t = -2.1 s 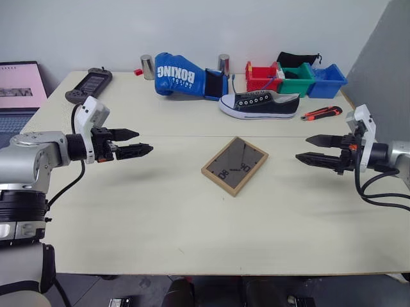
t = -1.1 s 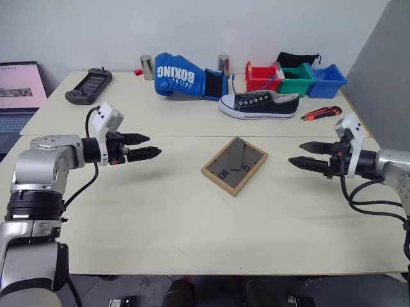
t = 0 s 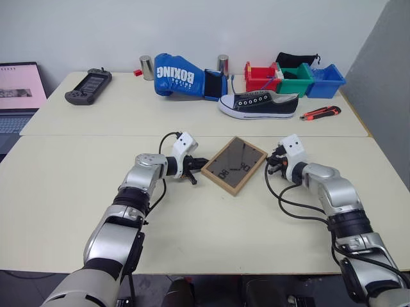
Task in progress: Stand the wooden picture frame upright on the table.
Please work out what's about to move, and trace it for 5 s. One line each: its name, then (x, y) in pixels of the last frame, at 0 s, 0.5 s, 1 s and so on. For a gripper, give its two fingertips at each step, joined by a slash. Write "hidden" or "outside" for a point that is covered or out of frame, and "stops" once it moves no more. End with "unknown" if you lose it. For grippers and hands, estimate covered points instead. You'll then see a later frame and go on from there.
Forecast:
wooden picture frame: (234, 166) (228, 168) (223, 172) (218, 174) (207, 178) (203, 179) (201, 180) (203, 181) stops
left gripper: (209, 162)/(208, 161) (206, 174)/(205, 172) (202, 179)/(201, 177) (192, 176)/(191, 174) (184, 179)/(183, 177) (181, 182)/(179, 180) (179, 184)/(178, 182) (179, 183)/(177, 182) (166, 171)/(164, 172) (171, 179)/(164, 184) (189, 186)/(180, 191)
right gripper: (265, 160)/(266, 158) (246, 158)/(248, 156) (238, 160)/(239, 158) (236, 167)/(237, 165) (227, 172)/(228, 170) (226, 174)/(227, 172) (231, 173)/(232, 172) (239, 171)/(240, 170) (255, 171)/(256, 170) (254, 177)/(255, 176) (243, 185)/(245, 184)

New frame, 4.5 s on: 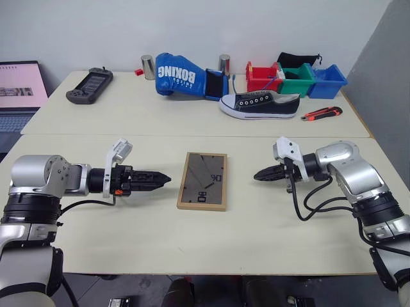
left gripper: (171, 179)/(164, 184) (189, 186)/(180, 191) (186, 189)/(179, 194) (190, 189)/(182, 193) (193, 189)/(184, 193) (187, 197)/(179, 199) (189, 191)/(181, 193) (193, 185)/(186, 188) (195, 186)/(188, 189) (197, 188)/(190, 191) (200, 188)/(195, 190)
right gripper: (254, 177)/(255, 176) (243, 185)/(245, 184) (231, 194)/(232, 193) (224, 194)/(225, 193) (220, 194)/(222, 193) (234, 189)/(235, 188) (240, 185)/(241, 184) (226, 183)/(228, 181) (219, 182)/(220, 181) stops

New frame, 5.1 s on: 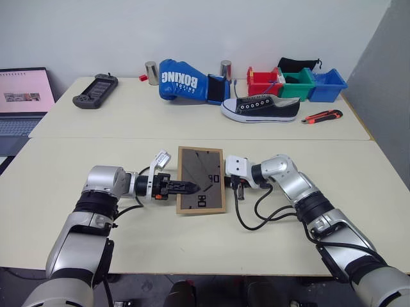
wooden picture frame: (201, 180) (197, 169) (203, 164) (205, 160) (206, 161) (205, 166) (202, 170) (207, 172) (211, 175) (214, 181) (214, 181)
left gripper: (201, 188)/(195, 190) (199, 178)/(195, 180) (206, 174)/(201, 176) (208, 171)/(203, 173) (208, 172)/(204, 174) (207, 175)/(203, 177) (202, 178)/(198, 180) (206, 178)/(202, 181) (209, 181)/(205, 184) (212, 187)/(208, 190) (212, 187)/(208, 190)
right gripper: (218, 183)/(219, 181) (243, 171)/(245, 169) (230, 157)/(232, 152) (208, 146)/(212, 136) (200, 149)/(204, 138) (218, 159)/(220, 148) (246, 158)/(245, 149) (245, 146)/(245, 153) (235, 141)/(237, 156) (218, 152)/(222, 162) (218, 156)/(221, 163)

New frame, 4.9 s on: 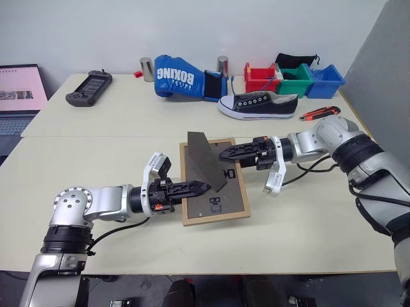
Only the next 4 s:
wooden picture frame: (214, 181) (215, 182) (215, 183) (218, 179) (207, 173) (189, 121) (186, 138) (190, 152) (196, 151)
left gripper: (211, 187)/(208, 190) (213, 189)/(209, 192) (213, 190)/(204, 194) (202, 189)/(191, 195) (177, 177)/(160, 167) (165, 176)/(144, 161) (155, 169)/(132, 155) (161, 173)/(138, 159) (165, 178)/(143, 163)
right gripper: (218, 155)/(222, 162) (217, 160)/(220, 164) (215, 161)/(218, 164) (219, 157)/(222, 161) (217, 161)/(219, 171) (201, 146)/(204, 136) (191, 160)/(198, 154) (195, 177)/(203, 168) (209, 189)/(216, 170)

